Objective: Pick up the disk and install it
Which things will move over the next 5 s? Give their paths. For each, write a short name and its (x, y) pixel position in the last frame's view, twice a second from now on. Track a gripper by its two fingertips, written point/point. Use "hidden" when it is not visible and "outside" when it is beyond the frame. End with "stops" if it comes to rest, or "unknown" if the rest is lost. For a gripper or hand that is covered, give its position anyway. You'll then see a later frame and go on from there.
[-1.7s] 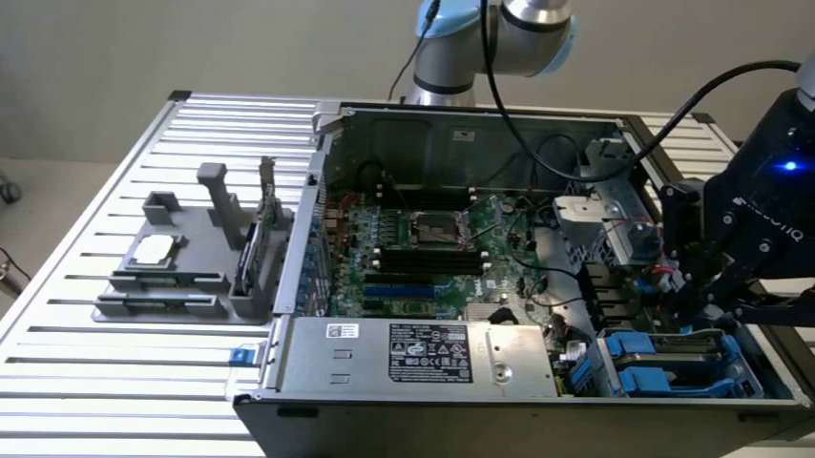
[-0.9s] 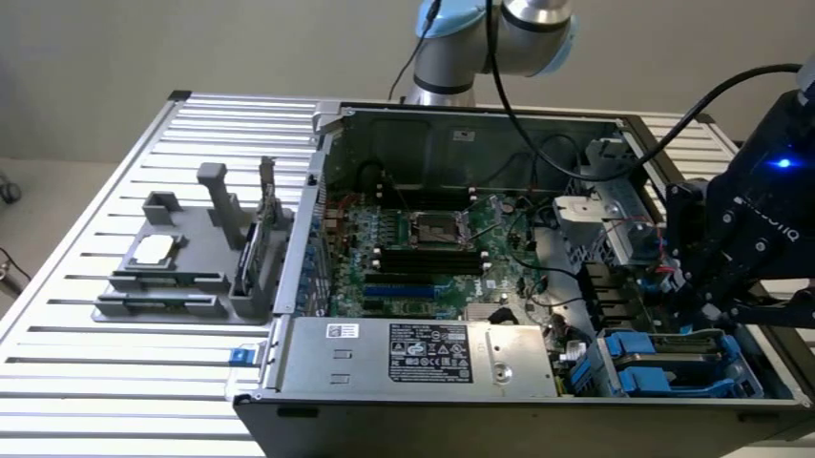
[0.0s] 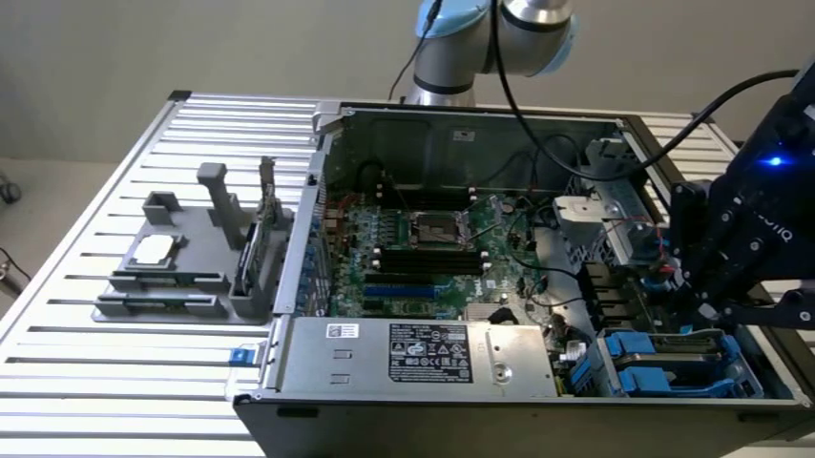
gripper: (674, 325)/(669, 318) (675, 327)/(671, 320) (678, 330)/(673, 323) (679, 332)/(675, 325) (684, 333)/(680, 326) (688, 335)/(684, 328) (688, 335)/(684, 329) (688, 338)/(684, 332) (686, 339)/(683, 332) (679, 336)/(676, 330) (679, 333)/(676, 326)

